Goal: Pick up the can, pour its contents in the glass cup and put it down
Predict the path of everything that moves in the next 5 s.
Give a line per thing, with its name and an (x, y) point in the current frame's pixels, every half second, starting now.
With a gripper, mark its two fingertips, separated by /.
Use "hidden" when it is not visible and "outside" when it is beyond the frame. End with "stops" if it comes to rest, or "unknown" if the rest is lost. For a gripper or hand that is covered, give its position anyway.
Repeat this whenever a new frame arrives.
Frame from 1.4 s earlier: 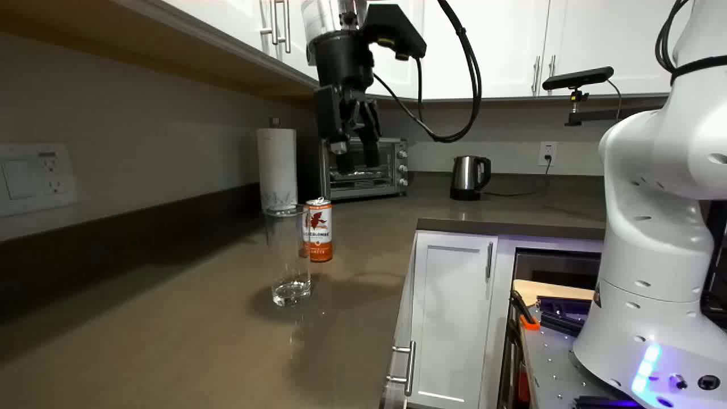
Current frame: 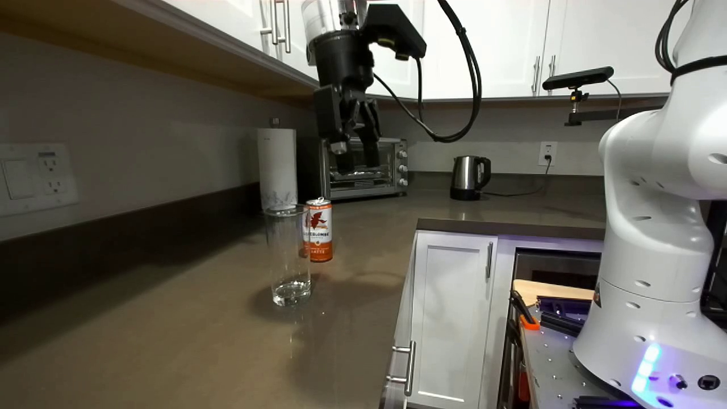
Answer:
gripper: (373, 168)/(348, 173) (373, 168)/(348, 173) (372, 167)/(346, 172) (369, 166)/(335, 168) (363, 169)/(325, 167) (353, 179)/(314, 173) (355, 189)/(318, 183) (347, 200)/(312, 194) (341, 210)/(307, 205) stops

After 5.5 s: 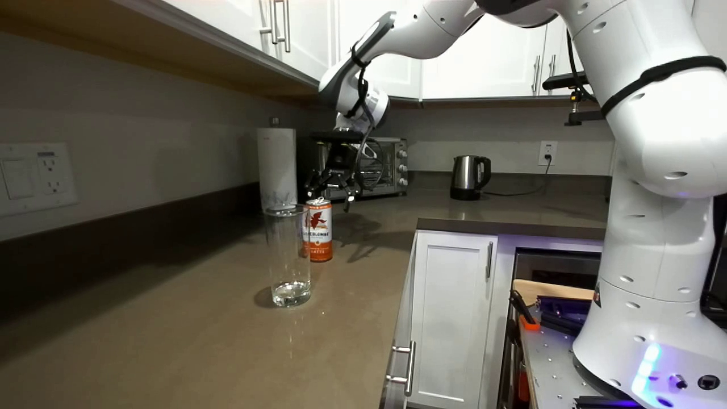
gripper: (344, 213)/(313, 209) (340, 218)/(309, 215) (341, 221)/(310, 219) (347, 227)/(315, 227) (345, 223)/(314, 223) (340, 221)/(309, 219) (336, 224)/(304, 223) (333, 224)/(301, 223) (330, 227)/(299, 226) stops

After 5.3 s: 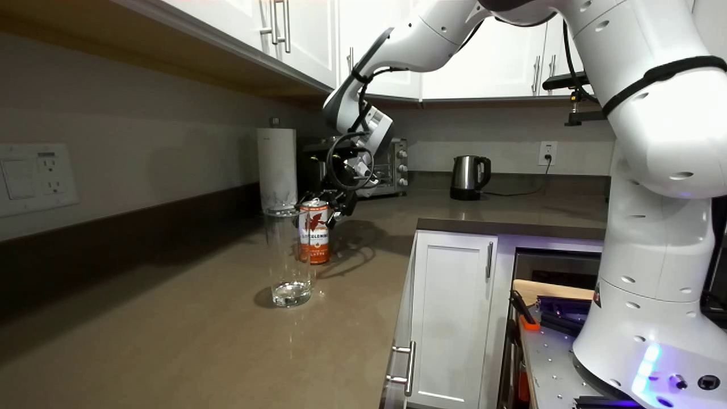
gripper: (327, 229)/(298, 228) (329, 224)/(295, 223) (333, 223)/(296, 223) (333, 226)/(297, 226) (328, 228)/(301, 227) (315, 224)/(298, 222) (313, 221)/(294, 216) (315, 217)/(292, 212) (329, 208)/(298, 203) stops

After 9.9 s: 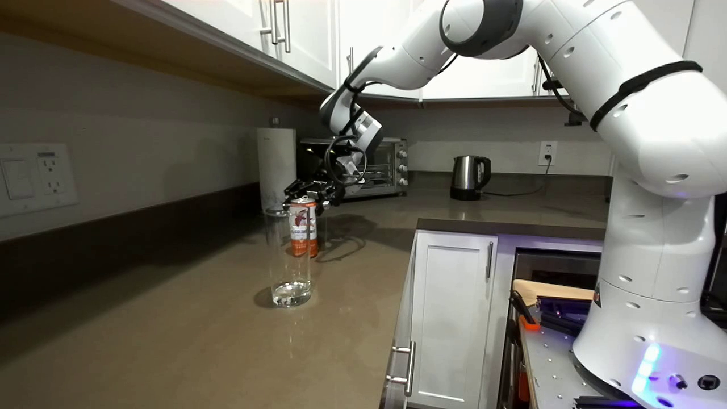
orange and white can: (303, 226) (303, 226) (303, 226) (299, 226) (301, 226) (306, 225) (314, 223) (322, 218) (329, 219) (329, 214) (327, 207)
gripper: (316, 215)/(285, 211) (315, 216)/(284, 213) (312, 217)/(280, 214) (305, 220)/(278, 217) (301, 221)/(282, 219) (307, 220)/(288, 219) (316, 213)/(297, 211) (323, 210)/(304, 208) (330, 214)/(311, 211) (332, 210)/(311, 207) (328, 204)/(307, 200)

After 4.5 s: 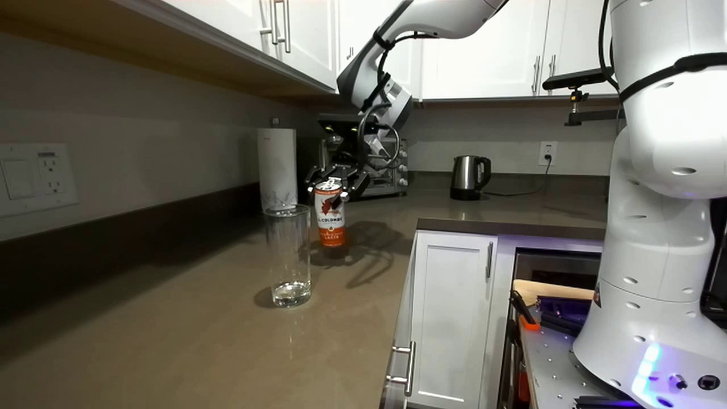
orange and white can: (329, 214) (327, 207) (325, 200) (328, 194) (332, 189) (333, 184) (328, 185) (323, 187) (319, 187) stops
gripper: (331, 210)/(311, 207) (328, 203)/(307, 199) (328, 199)/(306, 194) (331, 193)/(308, 190) (336, 186)/(312, 183) (338, 181)/(313, 179) (334, 184)/(308, 181) (327, 188)/(301, 184) (324, 191)/(298, 186) stops

